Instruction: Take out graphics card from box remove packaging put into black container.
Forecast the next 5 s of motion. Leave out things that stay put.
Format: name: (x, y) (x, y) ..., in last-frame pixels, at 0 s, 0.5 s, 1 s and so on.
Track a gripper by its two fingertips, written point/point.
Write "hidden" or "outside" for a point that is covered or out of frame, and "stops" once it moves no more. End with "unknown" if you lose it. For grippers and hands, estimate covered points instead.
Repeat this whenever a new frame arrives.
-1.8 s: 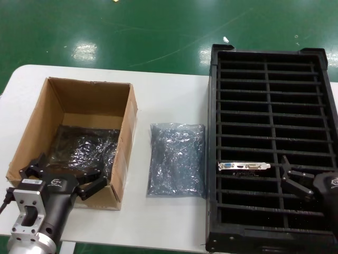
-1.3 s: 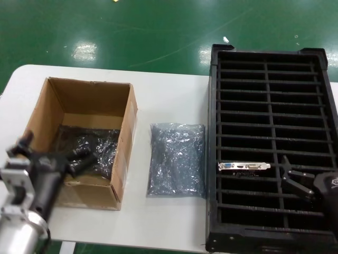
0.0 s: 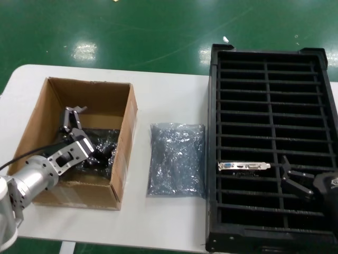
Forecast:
graphics card: (84, 151) (84, 151) (84, 151) (84, 151) (84, 149) (87, 145) (89, 139) (91, 135) (92, 135) (93, 127) (92, 111)
translucent anti-static bag: (83, 151) (83, 151) (83, 151) (83, 151) (84, 149) (86, 144) (88, 138) (90, 133) (90, 132) (92, 122) (93, 107)
robot's left gripper: (85, 110)/(111, 149) (89, 112)/(106, 154) (88, 114)/(98, 159) (82, 125)/(87, 171) (73, 130)/(79, 174) (72, 119)/(81, 158) (69, 107)/(80, 137) (77, 123)/(81, 136) (79, 130)/(80, 135) (78, 118)/(79, 121) (79, 94)/(80, 97)

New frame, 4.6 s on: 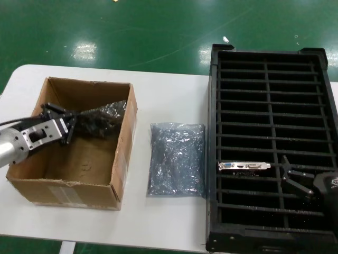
graphics card: (93, 124) (92, 108) (87, 86) (88, 55) (103, 44) (118, 51) (128, 51) (134, 50) (140, 53) (146, 57) (149, 59)
translucent anti-static bag: (93, 119) (93, 104) (89, 82) (91, 48) (107, 38) (123, 46) (132, 46) (136, 44) (134, 47) (141, 52) (144, 54)
robot's left gripper: (78, 113)/(79, 115) (79, 92)/(80, 95) (63, 73)/(65, 76) (59, 35)/(62, 38) (74, 23)/(76, 26) (95, 37)/(97, 40) (103, 34)/(105, 37) (110, 32)/(112, 35) (113, 30)/(115, 33) (119, 33)/(121, 36) (124, 44)/(126, 47)
robot's right gripper: (286, 158)/outside (286, 158)/outside (286, 158)/outside (286, 158)/outside (242, 114)/(292, 87) (183, 78)/(219, 37) (166, 57)/(194, 20) (157, 55)/(174, 33) (148, 62)/(153, 55) (146, 73)/(153, 60) (146, 66)/(152, 56)

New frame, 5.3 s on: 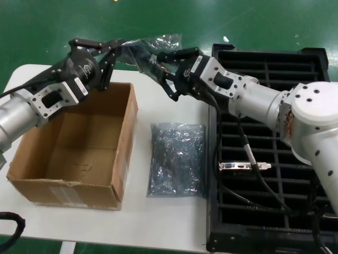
graphics card: (149, 59) (163, 48) (216, 40) (261, 57) (268, 75) (275, 92) (279, 108) (271, 117) (263, 124) (261, 126) (258, 126)
translucent anti-static bag: (144, 53) (137, 35) (116, 19) (119, 22) (136, 54) (154, 86) (167, 117) (165, 142) (175, 154) (173, 165) (170, 173)
robot's left gripper: (120, 42)/(122, 45) (105, 38)/(106, 41) (81, 15)/(84, 18) (113, 14)/(116, 13) (165, 87)/(167, 86) (160, 120)/(162, 119) (156, 128)/(157, 126) (152, 134)/(158, 130) (160, 127)/(175, 117) (171, 101)/(201, 81) (168, 97)/(203, 73)
robot's right gripper: (151, 63)/(155, 57) (175, 52)/(179, 46) (232, 50)/(238, 44) (279, 63)/(284, 56) (289, 76)/(294, 69) (278, 85)/(281, 77) (280, 108)/(283, 100) (270, 115)/(271, 108) (260, 122)/(261, 115) (255, 123)/(255, 116) (254, 125)/(255, 118)

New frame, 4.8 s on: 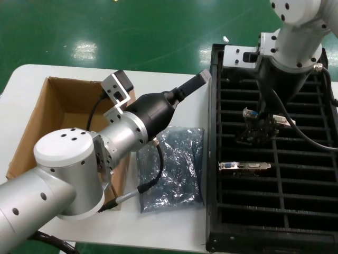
graphics card: (260, 128) (256, 124) (251, 121) (249, 122) (248, 125) (249, 125) (245, 124) (244, 126) (248, 137) stops
robot's left gripper: (171, 96)/(203, 74) (166, 97)/(201, 73) (163, 97)/(199, 72) (162, 96)/(198, 71) (158, 96)/(193, 70) (155, 96)/(191, 70) (152, 96)/(188, 70) (150, 96)/(186, 70) (148, 95)/(184, 70) (136, 92)/(174, 69) (80, 78)/(120, 58)
robot's right gripper: (256, 124)/(256, 118) (248, 125)/(248, 119) (240, 119)/(240, 113) (238, 118)/(238, 111) (239, 122)/(239, 115) (241, 121)/(241, 115) (236, 122)/(236, 115) (237, 119)/(237, 109) (236, 119)/(236, 100) (223, 86)/(230, 47) (223, 64)/(240, 16)

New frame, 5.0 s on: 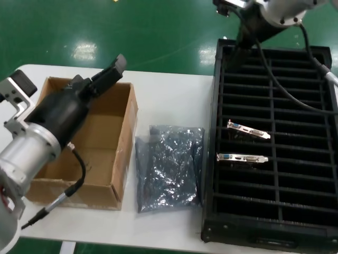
graphics card: (247, 137) (247, 137) (247, 137) (247, 137) (247, 137) (246, 137) (241, 137) (239, 137) stops
robot's left gripper: (80, 78)/(120, 58) (76, 71)/(114, 50) (80, 63)/(117, 41) (90, 53)/(127, 31) (94, 49)/(132, 27) (98, 47)/(135, 25) (96, 45)/(134, 23) (92, 45)/(129, 23) (79, 53)/(116, 31) (74, 65)/(112, 45) (76, 27)/(121, 9)
robot's right gripper: (223, 64)/(240, 16) (233, 93)/(249, 51) (234, 111)/(246, 81) (224, 115)/(229, 102) (230, 109)/(232, 104) (234, 122)/(235, 120) (223, 127)/(224, 125) (222, 124)/(223, 122) (216, 125)/(217, 123) (220, 103)/(221, 101) (234, 37)/(236, 35)

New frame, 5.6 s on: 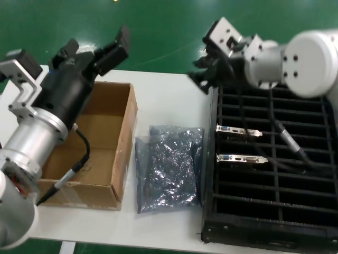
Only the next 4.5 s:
robot's left gripper: (74, 43)/(123, 31) (71, 69)/(121, 62) (65, 97)/(117, 94) (56, 125)/(110, 126) (47, 153)/(102, 156) stops
robot's right gripper: (188, 73)/(193, 66) (167, 94)/(180, 81) (180, 111)/(213, 89) (225, 130)/(272, 114) (281, 156)/(337, 151) (285, 158)/outside stops

